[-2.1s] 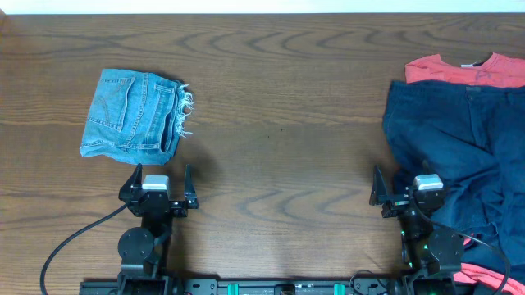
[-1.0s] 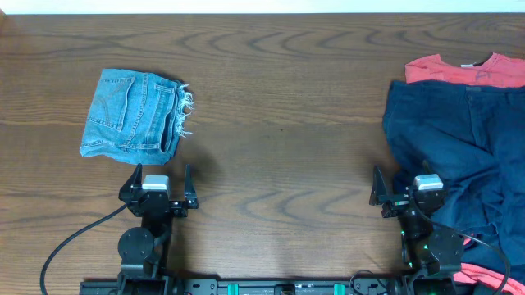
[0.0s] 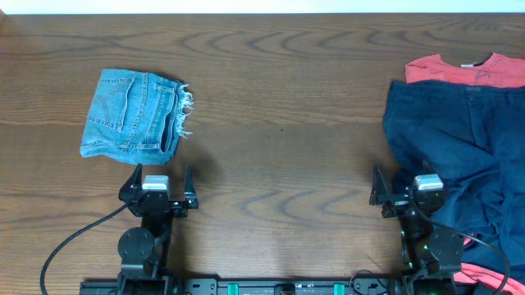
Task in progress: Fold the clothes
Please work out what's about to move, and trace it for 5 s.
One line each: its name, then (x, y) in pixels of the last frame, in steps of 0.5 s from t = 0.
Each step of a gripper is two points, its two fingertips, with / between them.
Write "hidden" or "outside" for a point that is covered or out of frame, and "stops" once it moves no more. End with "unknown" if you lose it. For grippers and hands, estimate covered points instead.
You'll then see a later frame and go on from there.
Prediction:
folded light blue denim shorts: (135, 117) (135, 117) (135, 117) (135, 117) (135, 117) (135, 117) (132, 117) (117, 115) (111, 115) stops
robot's left gripper: (144, 166)/(189, 168) (144, 165)/(189, 167) (162, 161)/(206, 171) (159, 131)/(204, 137) (152, 116)/(196, 116) (139, 107)/(153, 103) (161, 125)/(162, 125) (137, 119)/(137, 119) (133, 108)/(140, 105) (178, 101)/(193, 97) (203, 107)/(219, 106)
robot's right gripper: (376, 167)/(421, 162) (376, 166)/(419, 163) (363, 174)/(402, 165) (365, 158)/(405, 159) (351, 139)/(387, 145) (371, 140)/(376, 141) (369, 137)/(377, 139) (371, 134)/(378, 135) (420, 104)/(443, 116) (393, 94)/(412, 101) (377, 100)/(401, 107)

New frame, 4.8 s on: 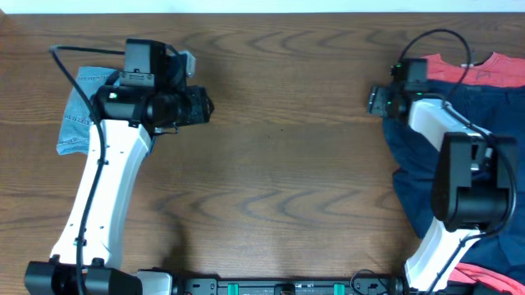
navy blue shorts: (464, 154) (465, 154) (466, 155) (469, 161) (486, 166) (448, 167) (405, 169) (399, 166) (399, 166) (399, 166) (389, 163)
robot's left gripper: (199, 106)/(214, 104) (203, 108)/(219, 107) (203, 109)/(219, 108) (203, 109)/(219, 108) (203, 112)/(219, 111) (177, 103)/(195, 101) (153, 98)/(180, 97) (232, 105)/(253, 110) (274, 114)/(291, 121) (281, 105)/(294, 110) (282, 111)/(294, 115)
robot's right gripper: (372, 101)/(398, 107) (387, 94)/(404, 102) (398, 102)/(398, 102) (461, 81)/(461, 81) outside (459, 5)/(459, 5) (287, 80)/(318, 64) (375, 69)/(412, 68) (391, 92)/(428, 95) (391, 96)/(428, 99) (391, 99)/(429, 103)

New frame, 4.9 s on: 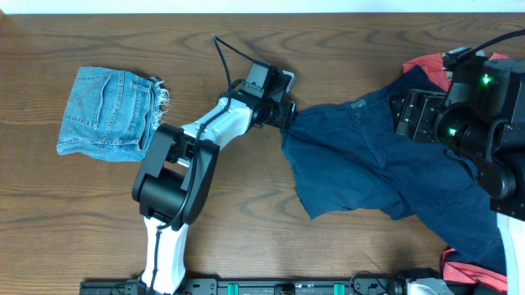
navy blue shorts: (399, 166) (348, 148) (297, 129) (288, 125) (288, 125) (296, 110) (301, 99) stops
robot's left gripper: (279, 110)/(295, 115) (293, 98)/(293, 98) (184, 60)/(204, 58) (182, 102)/(205, 101) (192, 132)/(214, 130) (195, 131)/(217, 130) (194, 131)/(220, 129) (192, 139)/(209, 138) (195, 126)/(208, 126) (197, 130)/(209, 130) (197, 131)/(209, 131)
robot's right gripper: (391, 99)/(429, 103) (396, 99)/(435, 104) (397, 99)/(438, 105) (362, 123)/(392, 128) (358, 151)/(365, 153) (372, 125)/(372, 125) (373, 80)/(384, 86) (346, 105)/(360, 109) (281, 161)/(289, 159) (238, 199)/(260, 187) (233, 178)/(258, 171)

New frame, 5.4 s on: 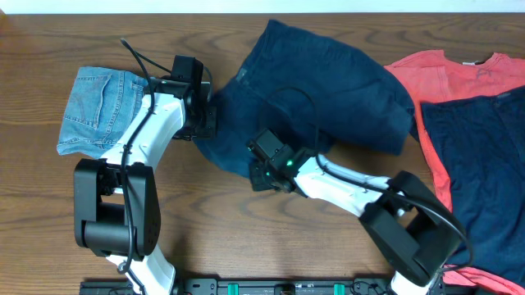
navy blue shorts: (302, 99) (308, 112) (305, 121) (305, 121) (309, 113) (310, 113) (309, 112) (308, 107) stops
robot's left gripper: (199, 131)/(210, 131) (201, 132)/(213, 132) (203, 141)/(215, 141) (214, 147)/(228, 147) (216, 159)/(226, 160) stops
robot's right gripper: (261, 178)/(262, 178) (280, 175)/(304, 155) (300, 184)/(327, 171) (291, 190)/(297, 190) (249, 125)/(278, 119) (286, 182)/(314, 174) (259, 105)/(265, 104) (270, 130)/(301, 125) (305, 174)/(327, 170) (282, 194)/(304, 186) (294, 181)/(294, 181)

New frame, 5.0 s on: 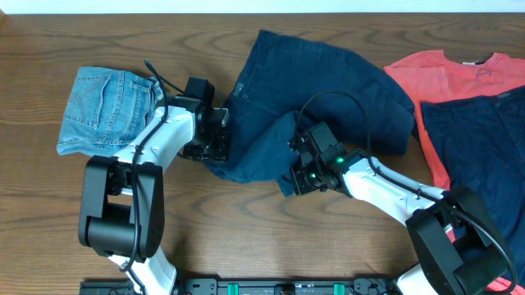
navy blue shorts: (308, 107) (313, 113) (319, 112) (320, 115) (319, 118) (317, 118) (315, 119) (312, 120) (305, 119) (299, 119) (295, 118)
robot's left gripper: (216, 157)/(227, 158) (217, 156)/(228, 156) (214, 164)/(226, 165) (217, 162)/(239, 161) (221, 194)/(245, 187) (236, 195)/(251, 186) (239, 195)/(240, 195) (213, 171)/(214, 171) (209, 157)/(210, 156) (190, 125)/(191, 124) (186, 117)/(187, 116)
robot's right gripper: (294, 181)/(294, 181) (340, 147)/(340, 147) (356, 121)/(356, 121) (353, 156)/(353, 156) (345, 151)/(345, 151) (345, 150)/(345, 150) (345, 153)/(347, 152) (325, 187)/(340, 181) (314, 199)/(333, 193) (305, 201)/(326, 194) (295, 216)/(316, 208)

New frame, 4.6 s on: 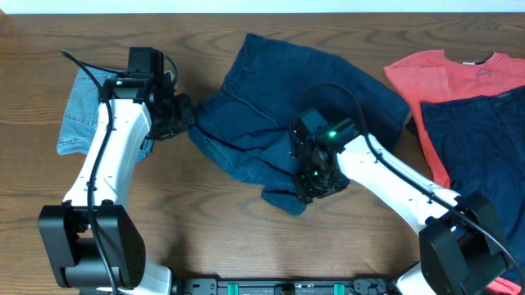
navy blue shorts: (298, 119) (294, 117) (294, 116) (282, 123) (267, 130) (255, 142) (252, 147) (256, 147) stops
robot's left gripper: (188, 123)/(189, 122) (186, 117)/(187, 116) (186, 115)/(187, 115) (185, 72)/(186, 72) (169, 104)/(172, 103) (140, 136)/(167, 130) (152, 129)/(175, 124) (173, 129)/(199, 128) (180, 146)/(208, 147) (174, 162)/(203, 163) (180, 197)/(203, 194)
robot's right gripper: (299, 199)/(319, 192) (289, 221)/(309, 212) (296, 206)/(296, 206) (375, 132)/(375, 132) (387, 144)/(400, 140) (334, 131)/(365, 126) (336, 122)/(342, 123) (340, 118)/(342, 118) (362, 119)/(375, 124) (342, 169)/(359, 171) (344, 173)/(357, 173)

